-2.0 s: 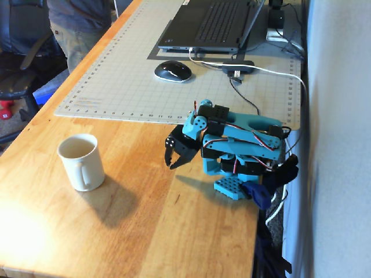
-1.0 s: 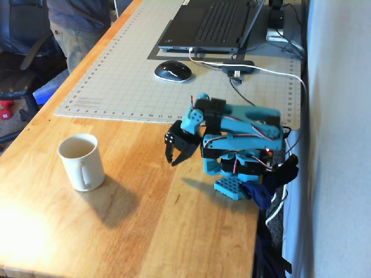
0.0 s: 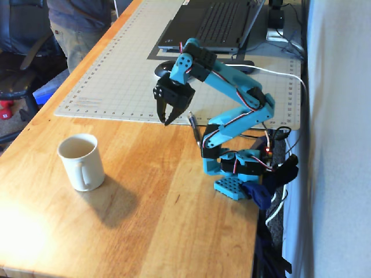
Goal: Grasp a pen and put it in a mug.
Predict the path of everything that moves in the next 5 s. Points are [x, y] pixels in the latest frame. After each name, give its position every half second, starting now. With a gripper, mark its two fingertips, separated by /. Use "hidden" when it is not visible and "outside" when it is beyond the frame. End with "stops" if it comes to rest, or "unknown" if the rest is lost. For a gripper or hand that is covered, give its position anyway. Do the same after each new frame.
black robot gripper: [163, 122]/[166, 125] [166, 115]/[168, 117] [174, 102]/[176, 104] [181, 90]/[182, 92] [179, 94]/[179, 96] [176, 79]/[173, 82] [186, 86]/[177, 89] [200, 99]/[184, 102] [208, 116]/[188, 120] [209, 128]/[191, 133] [208, 133]/[193, 138]

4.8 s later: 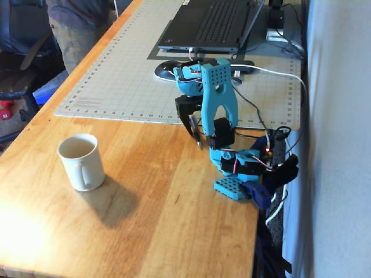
blue and silver pen: [195, 130] [195, 130] [195, 130] [171, 112] [123, 79] [80, 79] [72, 109] [69, 120] [63, 113] [61, 117] [68, 133]
black robot gripper: [210, 132]/[193, 138] [204, 133]/[193, 138] [198, 134]/[194, 138] [175, 114]/[170, 117] [123, 84]/[122, 87] [80, 84]/[78, 87] [74, 115]/[73, 118] [72, 127]/[70, 130] [66, 120]/[64, 123] [61, 122]/[59, 125] [62, 130]/[58, 136]

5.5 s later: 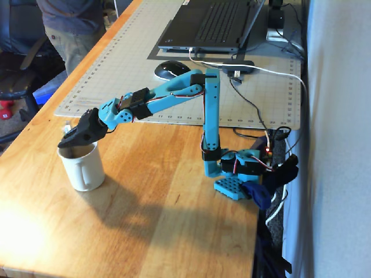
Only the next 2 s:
blue and silver pen: [75, 149] [81, 149] [85, 150] stops
black robot gripper: [62, 139]/[58, 147] [82, 120]/[84, 129] [107, 110]/[115, 118] [148, 133]/[157, 140] [158, 151]/[167, 158]

